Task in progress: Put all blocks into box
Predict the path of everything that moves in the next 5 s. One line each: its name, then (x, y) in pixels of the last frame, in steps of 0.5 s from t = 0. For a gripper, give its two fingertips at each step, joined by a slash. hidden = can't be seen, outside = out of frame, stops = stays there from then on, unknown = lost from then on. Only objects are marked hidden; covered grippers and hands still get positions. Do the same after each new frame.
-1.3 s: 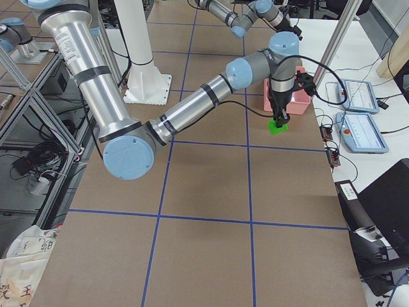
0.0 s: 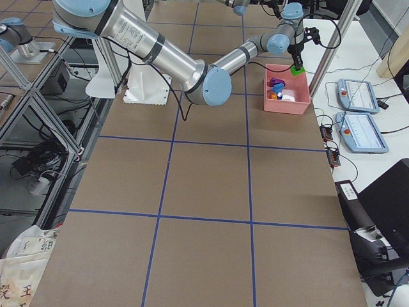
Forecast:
green block: (298, 70) (287, 76) (277, 82) (274, 83) (274, 83) hidden hidden hidden (274, 83) stops
robot's left gripper: (277, 11)/(280, 20) (272, 7)/(273, 17) outside/(268, 10) outside/(258, 4) outside/(250, 2) outside outside/(239, 1) outside/(236, 2) outside/(233, 2) stops
robot's right gripper: (296, 66)/(298, 70) (288, 66)/(289, 70) (281, 61)/(283, 70) (280, 58)/(284, 68) (284, 61)/(290, 71) (281, 95)/(289, 109) (265, 129)/(271, 147) (252, 152)/(255, 171) (239, 177)/(241, 198) (226, 186)/(227, 208) (222, 187)/(223, 210)

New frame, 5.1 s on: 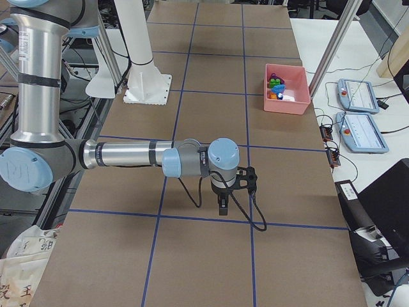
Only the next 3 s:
robot's right gripper: (222, 188)/(223, 211) (222, 196)/(222, 219) (219, 198)/(219, 221) (216, 193)/(215, 215) stops

